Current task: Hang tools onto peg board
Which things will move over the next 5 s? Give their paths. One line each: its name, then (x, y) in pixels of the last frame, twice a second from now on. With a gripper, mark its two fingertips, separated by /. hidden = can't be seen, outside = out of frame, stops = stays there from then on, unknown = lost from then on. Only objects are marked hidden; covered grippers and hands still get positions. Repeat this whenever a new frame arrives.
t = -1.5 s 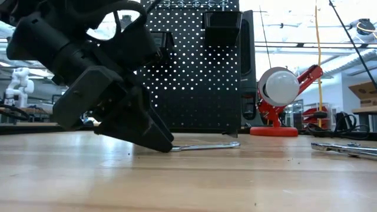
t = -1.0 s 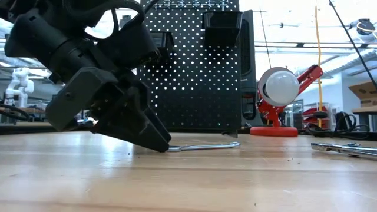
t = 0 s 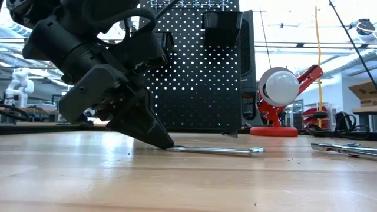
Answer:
right gripper: outside outside (246, 78)/(242, 74) (249, 139)/(245, 134) (249, 155)/(244, 149) (248, 157)/(243, 151) (243, 155)/(241, 151) (242, 152)/(240, 150) (244, 152)/(241, 149) (249, 154)/(245, 150) (255, 156)/(249, 151)

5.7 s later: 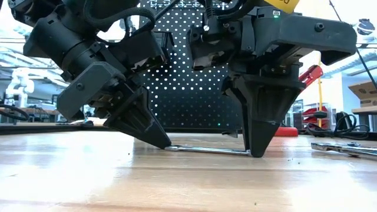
silver combination wrench: (213, 151) (216, 149) (219, 150) (223, 150) (224, 147) (223, 146) (220, 146) stops
left gripper: (166, 147)/(169, 144) (168, 138)/(171, 135) (168, 143)/(171, 140) (168, 148)/(171, 144) (168, 148)/(171, 144) (169, 148)/(172, 145) (166, 150)/(172, 144) (167, 146)/(175, 138) (176, 140)/(183, 130) (176, 144)/(185, 128) (176, 147)/(187, 128)
right gripper: (257, 157)/(250, 151) (243, 138)/(239, 135) (251, 139)/(244, 135) (259, 140)/(249, 135) (264, 146)/(259, 143) (265, 150)/(263, 148) stops

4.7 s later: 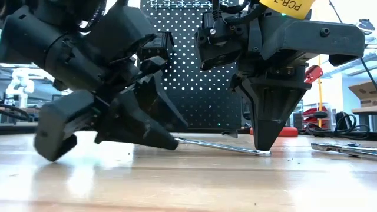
silver combination wrench: (220, 146) (220, 146) (220, 146) (221, 146) (223, 146) (225, 147) (229, 146) (233, 145) (235, 143) (226, 97) (205, 35)
left gripper: (176, 146)/(186, 128) (176, 148)/(188, 128) (177, 149)/(190, 129) (179, 149)/(190, 131) (182, 147)/(190, 134) (185, 146)/(190, 137) (189, 145)/(193, 137) (193, 143)/(197, 135) (197, 138)/(201, 131) (191, 96)/(195, 90) (174, 34)/(178, 30)
right gripper: (263, 150)/(260, 148) (263, 150)/(260, 148) (263, 150)/(260, 148) (263, 149)/(260, 147) (262, 148)/(259, 146) (262, 147)/(259, 145) (252, 140)/(245, 138) (242, 134)/(234, 132) (235, 131)/(232, 128) (209, 82)/(206, 80) outside

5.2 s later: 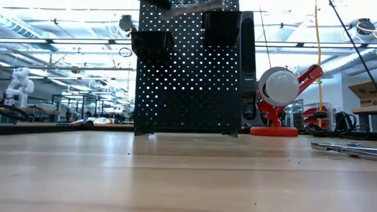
silver combination wrench: (195, 8) (190, 2) (183, 4) hidden hidden hidden hidden hidden hidden hidden hidden
right gripper: outside (191, 8)/(188, 5) (188, 20)/(185, 16) outside outside outside outside outside outside outside outside

